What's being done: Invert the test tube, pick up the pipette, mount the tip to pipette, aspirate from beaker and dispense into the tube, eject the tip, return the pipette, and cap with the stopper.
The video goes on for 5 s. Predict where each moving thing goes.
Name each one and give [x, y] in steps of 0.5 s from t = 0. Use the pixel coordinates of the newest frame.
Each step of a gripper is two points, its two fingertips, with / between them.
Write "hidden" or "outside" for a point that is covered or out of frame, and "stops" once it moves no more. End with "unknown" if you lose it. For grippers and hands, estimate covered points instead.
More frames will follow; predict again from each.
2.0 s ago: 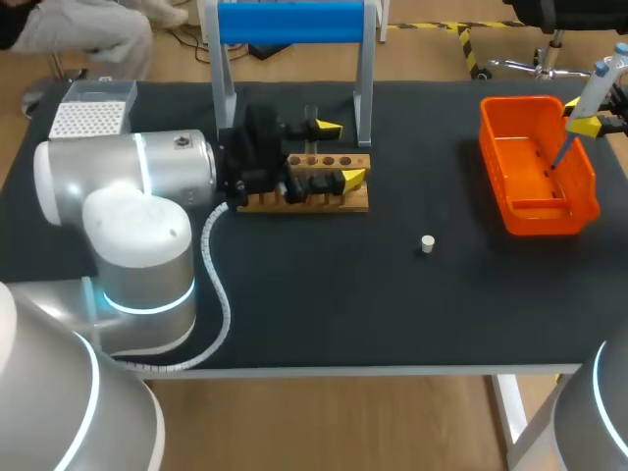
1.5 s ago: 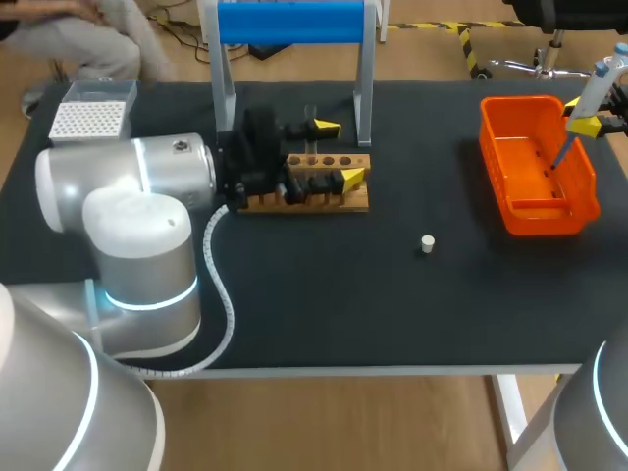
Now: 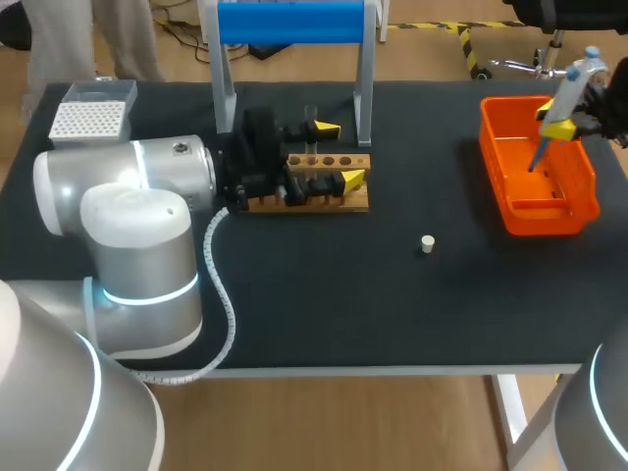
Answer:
white and blue pipette: [563, 104] [516, 118] [459, 136] [413, 150] [378, 156] [363, 158] [352, 159] [347, 160] stops
robot's left gripper: [341, 132]/[363, 171] [341, 132]/[363, 171] [341, 133]/[363, 171] [341, 132]/[363, 171] [341, 132]/[363, 171] [341, 132]/[363, 171] [341, 132]/[363, 171] [341, 132]/[363, 171] [346, 142]/[357, 161] stops
robot's right gripper: [539, 129]/[532, 119] [493, 147]/[486, 136] [441, 165]/[434, 154] [396, 179]/[389, 168] [361, 184]/[355, 173] [339, 187]/[334, 175] [330, 186]/[325, 174] [325, 187]/[321, 175] [324, 187]/[320, 175] [324, 189]/[319, 175] [345, 201]/[328, 160]

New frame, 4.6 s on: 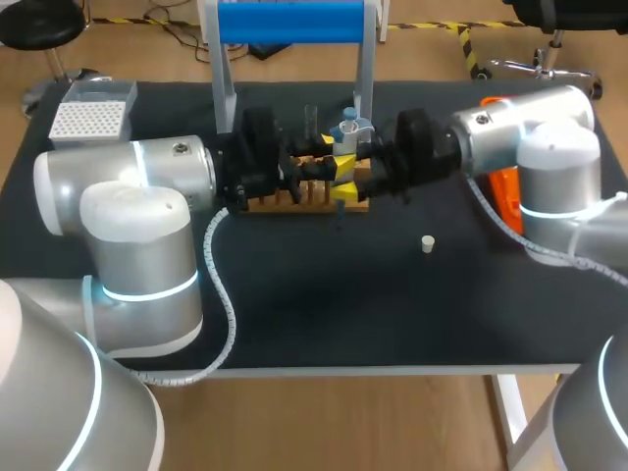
white and blue pipette: [345, 162] [345, 162] [345, 162] [345, 162] [345, 162] [345, 162] [345, 162] [312, 150] [271, 135] [229, 113] [208, 89]
robot's left gripper: [349, 146]/[355, 156] [349, 146]/[355, 156] [349, 146]/[355, 156] [349, 146]/[355, 156] [349, 146]/[355, 156] [349, 146]/[355, 156] [349, 146]/[355, 156] [347, 145]/[353, 156] [280, 123]/[288, 131] [228, 95]/[237, 102] [207, 69]/[217, 74]
robot's right gripper: [325, 192]/[318, 170] [354, 199]/[337, 158] [391, 165]/[379, 124] [392, 108]/[391, 69] [364, 68]/[371, 31] [351, 62]/[360, 28] stops

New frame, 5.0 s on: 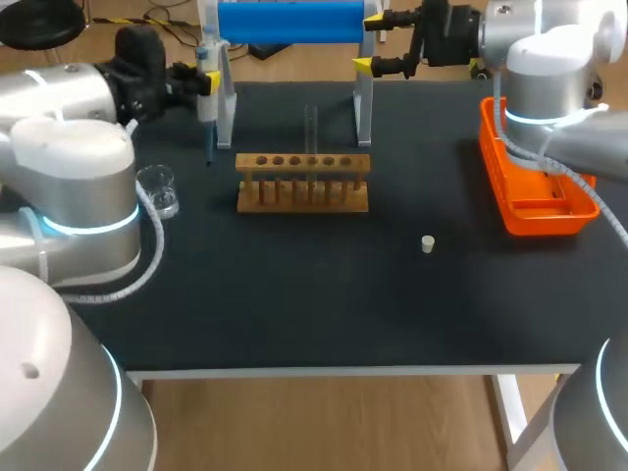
white and blue pipette: [208, 89] [218, 62] [226, 53] [235, 45] hidden hidden hidden hidden hidden [242, 44] [242, 44]
robot's left gripper: [207, 69]/[217, 74] [215, 47]/[227, 50] [224, 35]/[236, 37] [229, 23]/[241, 25] [233, 17]/[246, 19] [236, 14]/[248, 16] [235, 16]/[247, 18] [234, 22]/[247, 24] [230, 27]/[258, 30] [225, 21]/[270, 26] [236, 19]/[279, 30]

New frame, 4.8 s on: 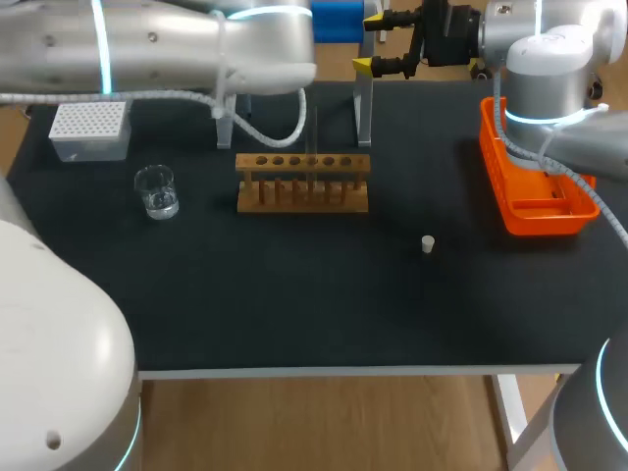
robot's left gripper: [232, 14]/[277, 21] [237, 46]/[275, 62] [243, 91]/[272, 114] [267, 101]/[291, 130] [278, 98]/[298, 129] [292, 94]/[304, 125] [312, 100]/[320, 129] [314, 110]/[326, 140] [320, 114]/[332, 145] [325, 117]/[337, 147] [321, 113]/[333, 144]

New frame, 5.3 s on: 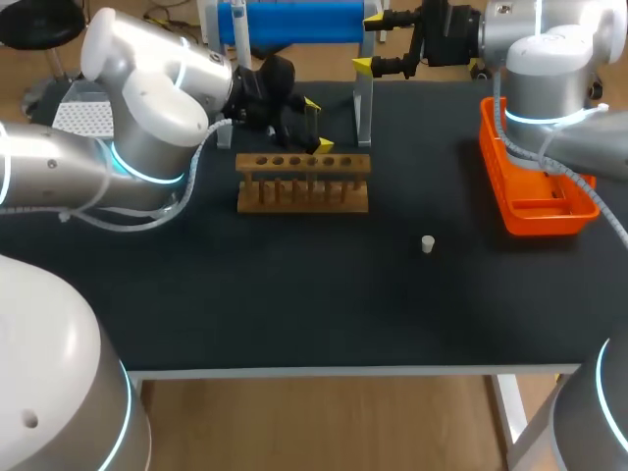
robot's right gripper: [350, 62]/[359, 28] [350, 62]/[359, 28] [350, 62]/[359, 28] [350, 62]/[359, 28] [350, 62]/[359, 28] [350, 62]/[359, 28] [350, 62]/[359, 28] [377, 90]/[384, 53] [437, 138]/[445, 100] [461, 208]/[471, 171] [455, 239]/[466, 201]

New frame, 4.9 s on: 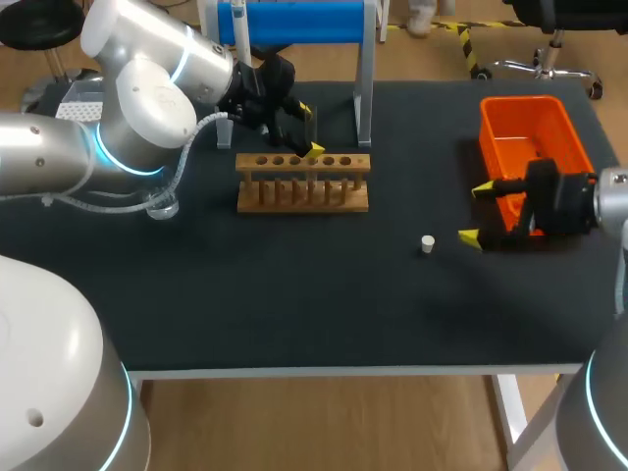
robot's right gripper: [458, 234]/[469, 197] [445, 251]/[456, 214] [432, 256]/[446, 221] [423, 261]/[438, 228] [419, 257]/[432, 230] [415, 253]/[428, 231] [417, 249]/[426, 233] stops

